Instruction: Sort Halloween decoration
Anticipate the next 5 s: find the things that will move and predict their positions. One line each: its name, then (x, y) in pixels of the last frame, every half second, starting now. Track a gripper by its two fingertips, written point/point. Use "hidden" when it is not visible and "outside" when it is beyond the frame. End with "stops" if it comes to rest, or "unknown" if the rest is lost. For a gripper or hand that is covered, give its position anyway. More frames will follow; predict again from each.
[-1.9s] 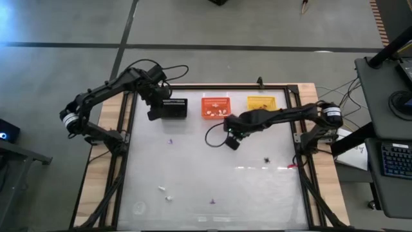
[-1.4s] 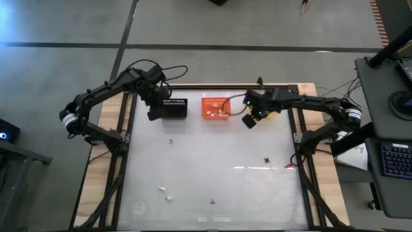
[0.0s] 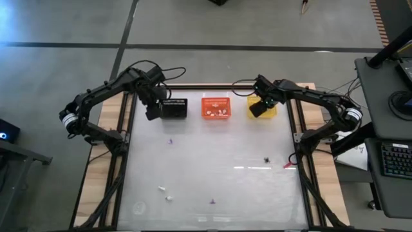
robot's left gripper: (156, 108)/(157, 111) (156, 127)/(157, 130) (152, 149)/(151, 152) (150, 161)/(150, 164) (162, 168)/(160, 174) (162, 179)/(160, 185) (163, 183)/(160, 189) (162, 184)/(161, 188) (164, 188)/(164, 188) (178, 171)/(178, 171) (193, 134)/(193, 135)
robot's right gripper: (261, 108)/(265, 105) (255, 96)/(259, 93) (258, 98)/(262, 96) (253, 110)/(257, 108) (252, 128)/(256, 126) (251, 136)/(256, 134) (251, 141)/(256, 139) (251, 141)/(256, 139) (251, 140)/(256, 138) (252, 139)/(257, 136) (253, 136)/(258, 134)

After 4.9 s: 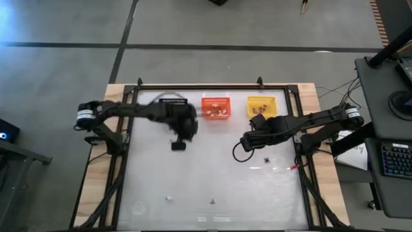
robot's left gripper: (191, 142)/(191, 142) (201, 114)/(201, 114) (208, 109)/(208, 110) (208, 108)/(208, 110) (200, 109)/(200, 112) (185, 114)/(184, 116) (170, 121)/(169, 123) (161, 126)/(161, 129) stops
robot's right gripper: (253, 137)/(258, 134) (254, 130)/(259, 128) (255, 125)/(260, 123) (256, 124)/(261, 121) (256, 125)/(261, 123) (243, 145)/(246, 141) (227, 152)/(230, 149) (211, 178)/(213, 174) (209, 202)/(211, 197) (212, 204)/(213, 199) (213, 203)/(215, 199)

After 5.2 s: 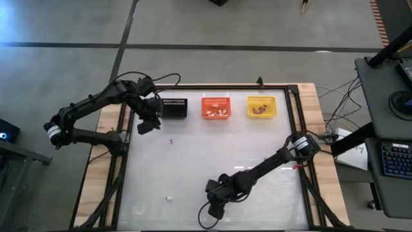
robot's right gripper: (213, 203)/(215, 199) (213, 206)/(215, 200) (214, 206)/(215, 201) (215, 204)/(215, 204) (215, 201)/(215, 201) (228, 169)/(228, 169) (243, 140)/(243, 140) (260, 118)/(260, 118) (265, 111)/(265, 111) (262, 107)/(262, 107) (259, 104)/(260, 103)

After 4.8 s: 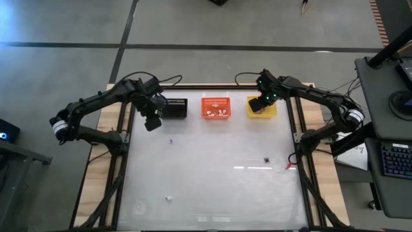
robot's right gripper: (260, 104)/(260, 104) (258, 104)/(261, 102) (255, 108)/(258, 106) (255, 124)/(258, 123) (260, 144)/(264, 142) (272, 161)/(276, 160) (267, 162)/(271, 161) (267, 161)/(267, 161) (247, 149)/(247, 149) (222, 128)/(222, 128) (203, 113)/(203, 113)

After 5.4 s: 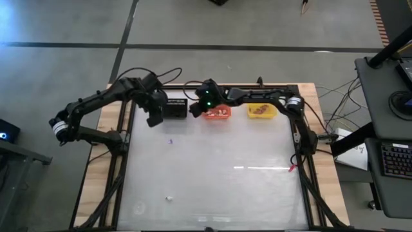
robot's left gripper: (161, 114)/(162, 117) (160, 112)/(161, 115) (160, 112)/(161, 115) (160, 113)/(161, 116) (158, 115)/(160, 120) (162, 119)/(165, 123) (159, 133)/(163, 136) (162, 138)/(166, 142) (167, 138)/(171, 142) stops
robot's right gripper: (191, 110)/(191, 110) (182, 107)/(182, 107) (180, 105)/(181, 104) (182, 102)/(183, 100) (197, 108)/(199, 105) (209, 112)/(211, 109) (216, 122)/(219, 119) (214, 137)/(217, 133) (214, 141)/(216, 137) stops

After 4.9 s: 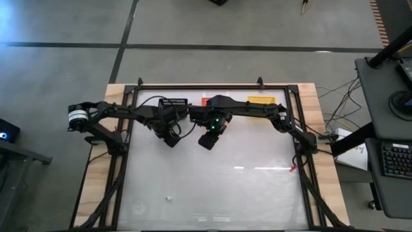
small purple decoration: hidden hidden hidden hidden (195, 124) (208, 116) (220, 109) (234, 103) (246, 101) (252, 101) (256, 101)
robot's left gripper: (168, 139)/(171, 142) (169, 140)/(170, 141) (177, 136)/(177, 137) (183, 131)/(183, 131) (192, 125)/(192, 125) (204, 115)/(204, 115) (219, 107)/(219, 107) (231, 102)/(231, 102) (242, 99)/(242, 99) (248, 99)/(248, 99) (253, 99)/(253, 99)
robot's right gripper: (214, 141)/(216, 137) (214, 141)/(216, 137) (215, 136)/(218, 132) (222, 116)/(226, 113) (226, 108)/(230, 105) (231, 93)/(235, 89) (238, 83)/(243, 80) (245, 73)/(249, 70) (252, 64)/(257, 61) stops

